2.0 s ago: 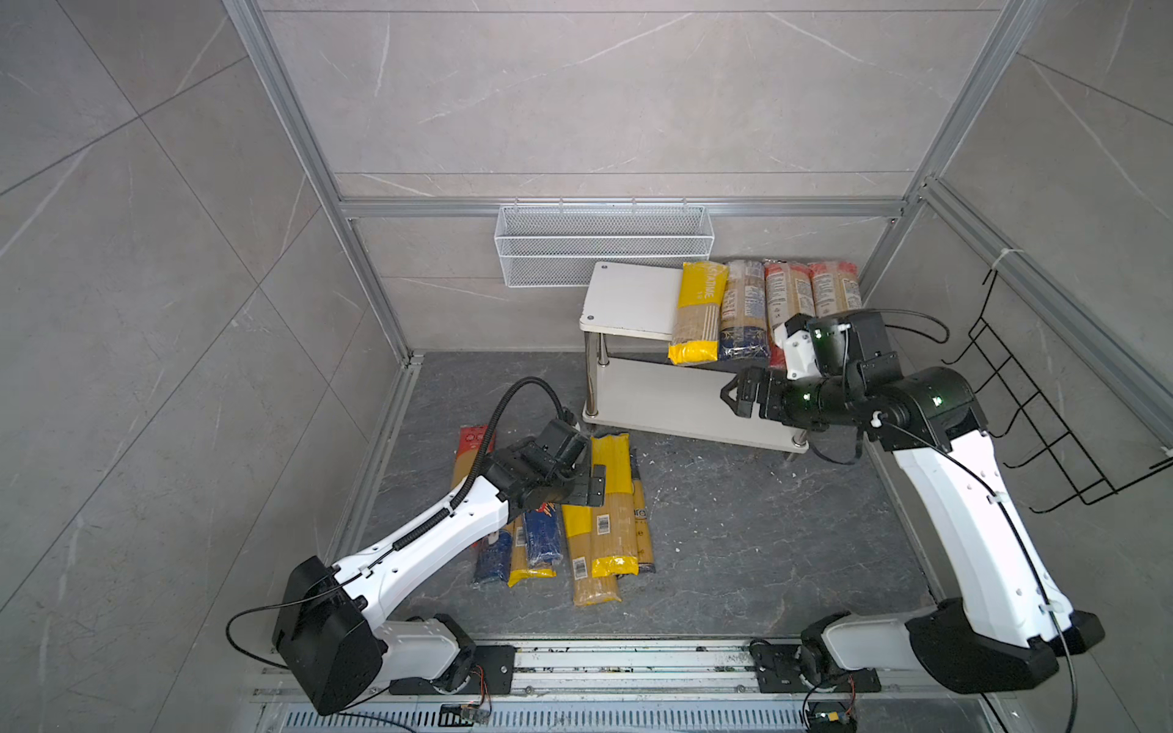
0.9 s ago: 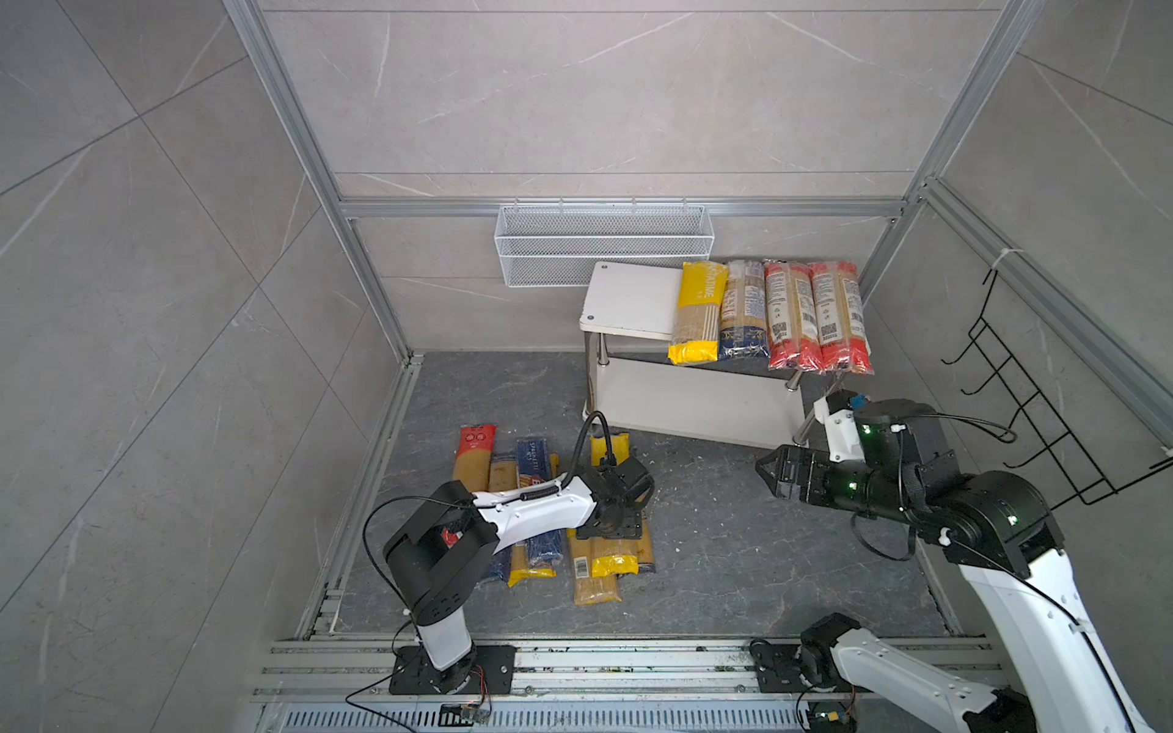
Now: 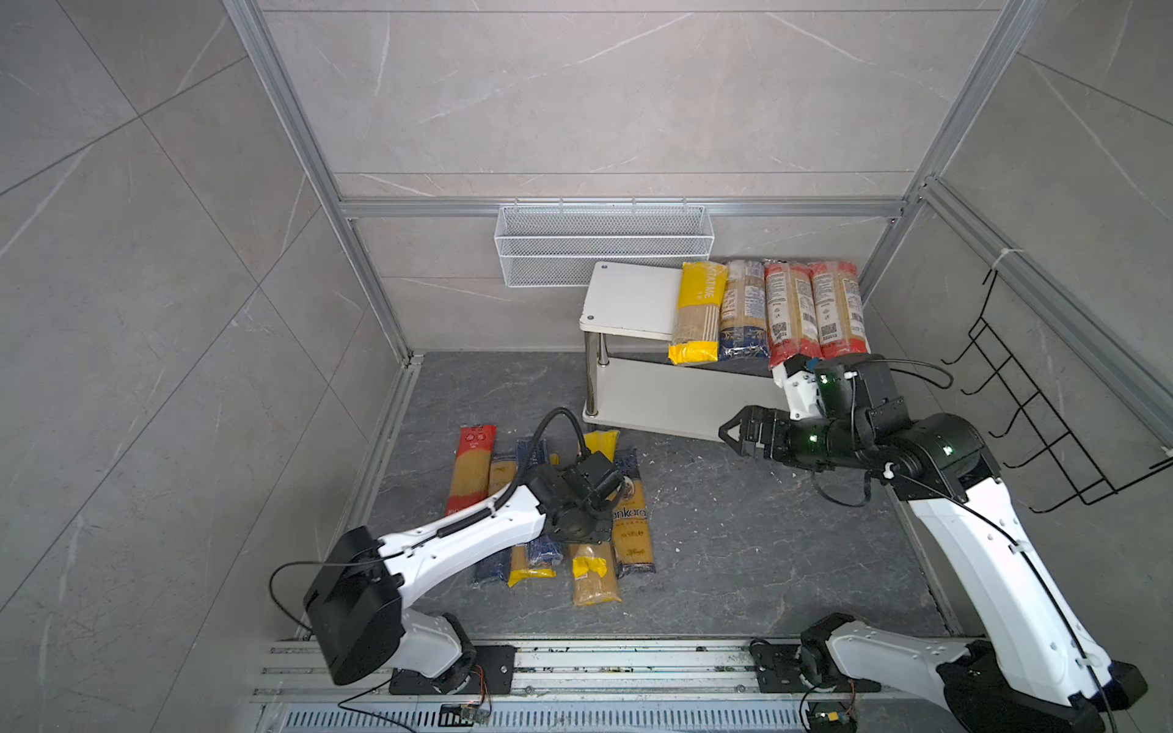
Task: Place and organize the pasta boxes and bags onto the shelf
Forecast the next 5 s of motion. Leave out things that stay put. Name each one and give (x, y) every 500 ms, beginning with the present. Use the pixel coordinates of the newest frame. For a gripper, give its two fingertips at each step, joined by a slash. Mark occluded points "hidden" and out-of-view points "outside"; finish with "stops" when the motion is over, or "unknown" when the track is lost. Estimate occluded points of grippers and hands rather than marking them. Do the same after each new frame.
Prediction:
yellow spaghetti bag: (596, 504) (556, 431) (588, 333) (623, 307) (644, 300) (650, 306) stops
left gripper: (605, 528)/(586, 528) (568, 476)/(562, 453) (596, 379)/(596, 351) (627, 346)/(623, 325) (650, 334)/(647, 318) (653, 320)/(654, 304) (653, 306)/(657, 292) (641, 300)/(645, 287) (643, 303)/(646, 288) (620, 296)/(624, 280) (596, 310)/(597, 293)
right gripper: (735, 451)/(718, 431) (715, 399)/(694, 377) (720, 372)/(701, 350) (740, 363)/(724, 339) (739, 356)/(722, 334) (741, 356)/(724, 334) (743, 355)/(726, 333) (746, 354)/(729, 332) (751, 356)/(735, 334) stops

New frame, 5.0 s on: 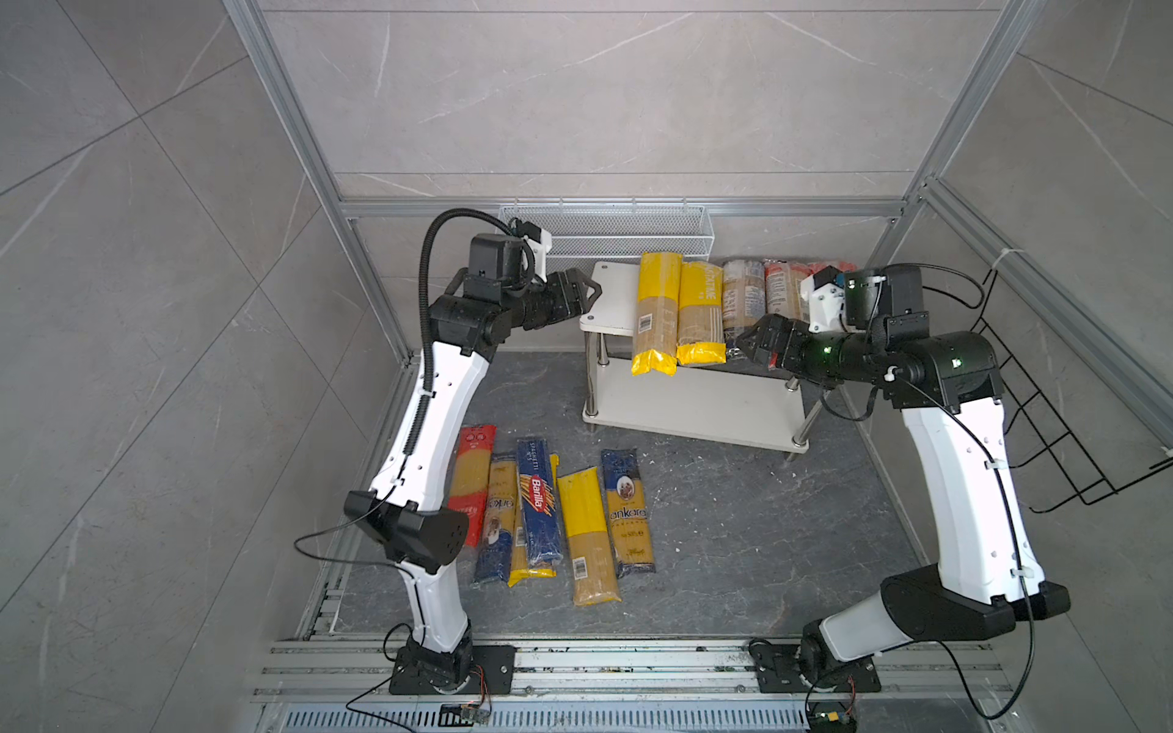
blue Barilla spaghetti bag: (539, 502) (539, 502) (539, 502) (539, 502) (536, 492) (529, 466) (538, 426) (581, 359) (605, 333) (598, 307) (610, 312)
left gripper: (598, 301)/(599, 284) (570, 449)/(572, 426) (560, 539)/(546, 522) (563, 535)/(531, 537) (549, 521)/(529, 519) (543, 501)/(527, 494) (551, 465)/(541, 451) (589, 397)/(587, 376) (611, 365)/(611, 343) (605, 342)/(603, 320) (616, 333)/(614, 311)
right gripper: (751, 361)/(737, 341) (732, 393)/(716, 371) (726, 414)/(710, 388) (737, 419)/(722, 392) (739, 423)/(724, 396) (737, 419)/(720, 390) (738, 409)/(721, 381) (749, 390)/(733, 362) (752, 357)/(737, 333) stops

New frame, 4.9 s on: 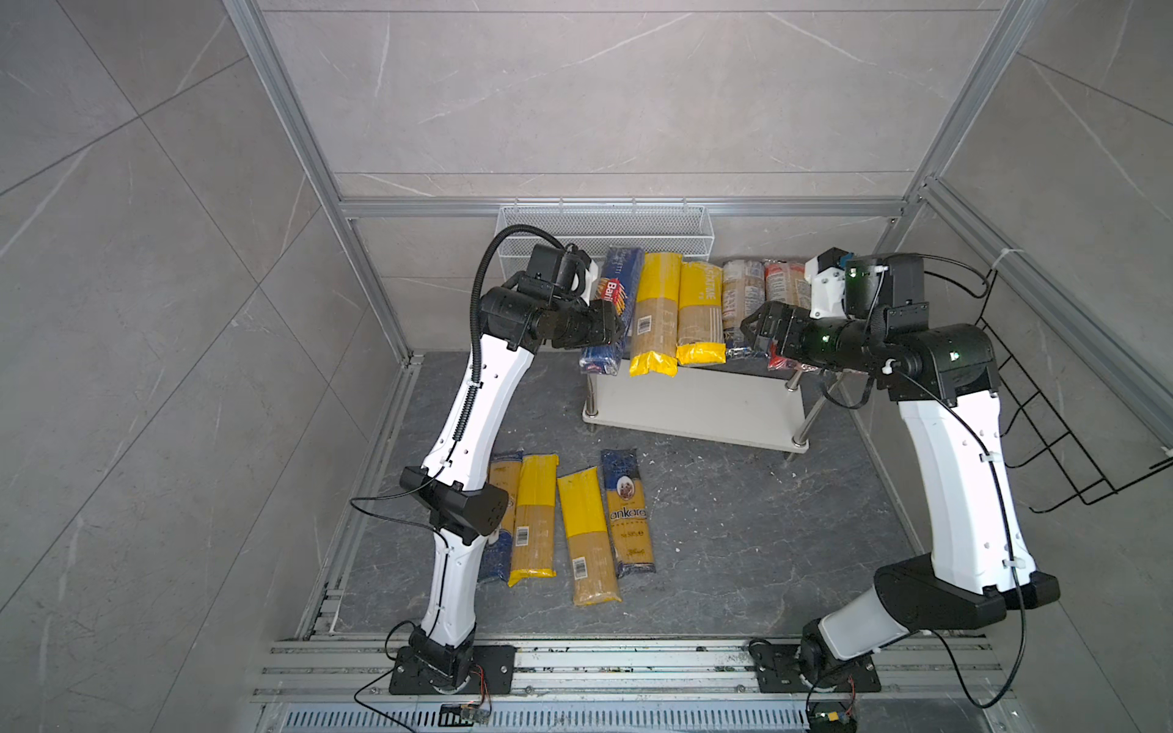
left gripper: (616, 335)/(614, 313) (617, 319)/(616, 297) (606, 303)/(604, 283) (587, 342)/(586, 319) (566, 394)/(566, 368) (603, 374)/(603, 350) (618, 370)/(618, 348) (602, 388)/(604, 366) (572, 446)/(576, 421) (548, 494)/(551, 465) (530, 509)/(531, 480)
right gripper: (757, 352)/(740, 328) (755, 355)/(740, 331) (755, 357)/(740, 333) (754, 354)/(738, 330) (751, 350)/(735, 326) (751, 350)/(735, 326) (750, 354)/(733, 332) (739, 363)/(724, 339) (693, 451)/(681, 424) (632, 539)/(624, 501) (619, 548)/(610, 508)

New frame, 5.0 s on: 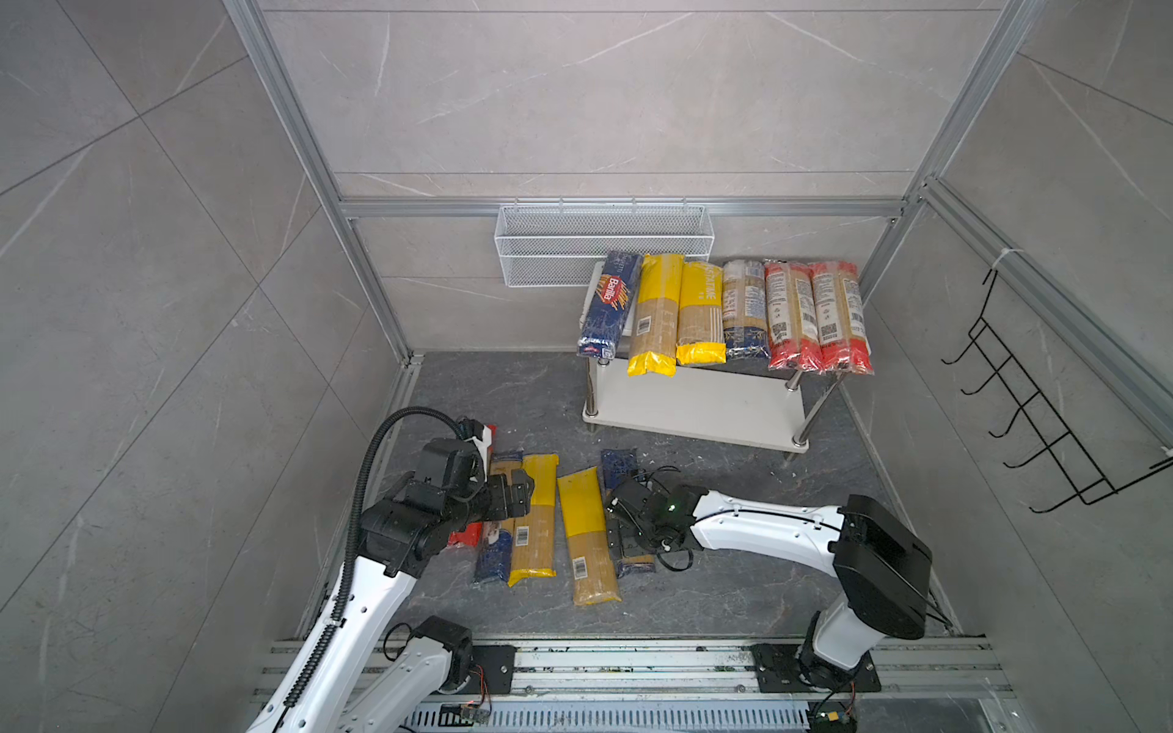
navy and clear spaghetti bag: (627, 511) (627, 511) (627, 509) (628, 515) (632, 509) (635, 476) (636, 431) (641, 390) (628, 379) stops
left gripper: (530, 509)/(531, 480) (526, 500)/(528, 475) (522, 495)/(524, 469) (522, 495)/(524, 469) (523, 486)/(525, 461) (523, 466)/(523, 443) (520, 443)/(519, 421) (520, 416)/(514, 396) (508, 402)/(501, 382) (501, 408)/(493, 387) (502, 424)/(492, 403)
right gripper: (619, 548)/(610, 508) (612, 535)/(651, 531) (619, 531)/(643, 530) (623, 534)/(637, 519) (628, 525)/(637, 506) (633, 492)/(637, 476) (636, 449)/(632, 436) (636, 412)/(631, 399) (631, 404)/(622, 386) (637, 417)/(623, 393) (648, 441)/(631, 417)

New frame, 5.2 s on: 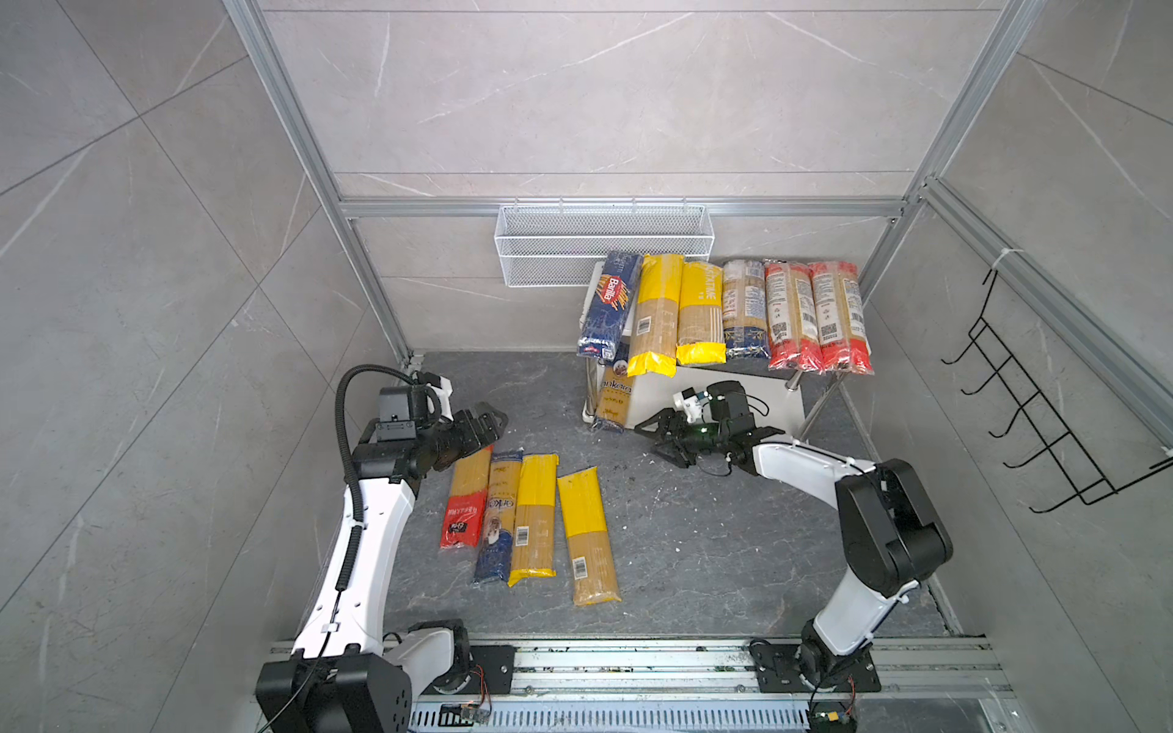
yellow spaghetti bag: (588, 535) (588, 535) (588, 535) (588, 535) (588, 535) (588, 534) (595, 535) (613, 538) (631, 542) (648, 527) (663, 493)
left gripper: (502, 431)/(491, 409) (511, 461)/(494, 440) (514, 491)/(493, 470) (512, 499)/(487, 480) (513, 500)/(488, 481) (513, 497)/(489, 478) (515, 489)/(493, 470) (521, 474)/(501, 455) (527, 459)/(510, 439) (531, 438)/(514, 418) (534, 417)/(517, 397)
right gripper: (653, 451)/(634, 427) (626, 504)/(617, 480) (599, 541)/(603, 511) (586, 556)/(592, 528) (573, 556)/(611, 544) (577, 552)/(604, 545) (587, 551)/(606, 546) (607, 553)/(624, 544) (627, 555)/(642, 543) (644, 540)/(657, 527) (659, 505)/(670, 493)

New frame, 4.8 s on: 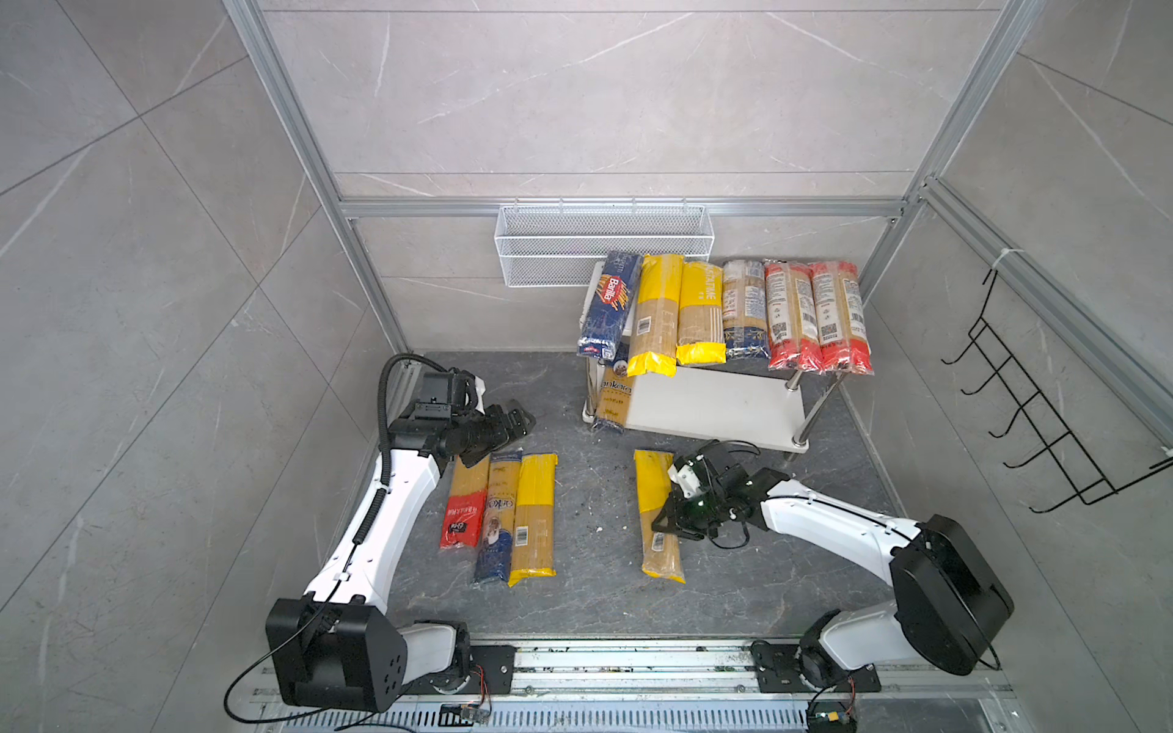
yellow spaghetti bag: (658, 515) (672, 460) (675, 418) (669, 392) (655, 383) stops
left gripper: (533, 425)/(517, 405) (535, 404)/(518, 385) (532, 392)/(516, 374) (527, 387)/(513, 368) (519, 387)/(506, 367) (517, 399)/(503, 381) (515, 426)/(499, 406) (508, 460)/(491, 438) (495, 478)/(474, 454) stops
right gripper: (654, 528)/(665, 515) (667, 471)/(676, 460) (669, 430)/(678, 419) (666, 407)/(669, 395) (667, 407)/(657, 391) (667, 422)/(653, 403) (640, 461)/(633, 439) (582, 507)/(589, 480) (529, 517)/(535, 493) (513, 531)/(551, 522) (528, 531)/(548, 526)

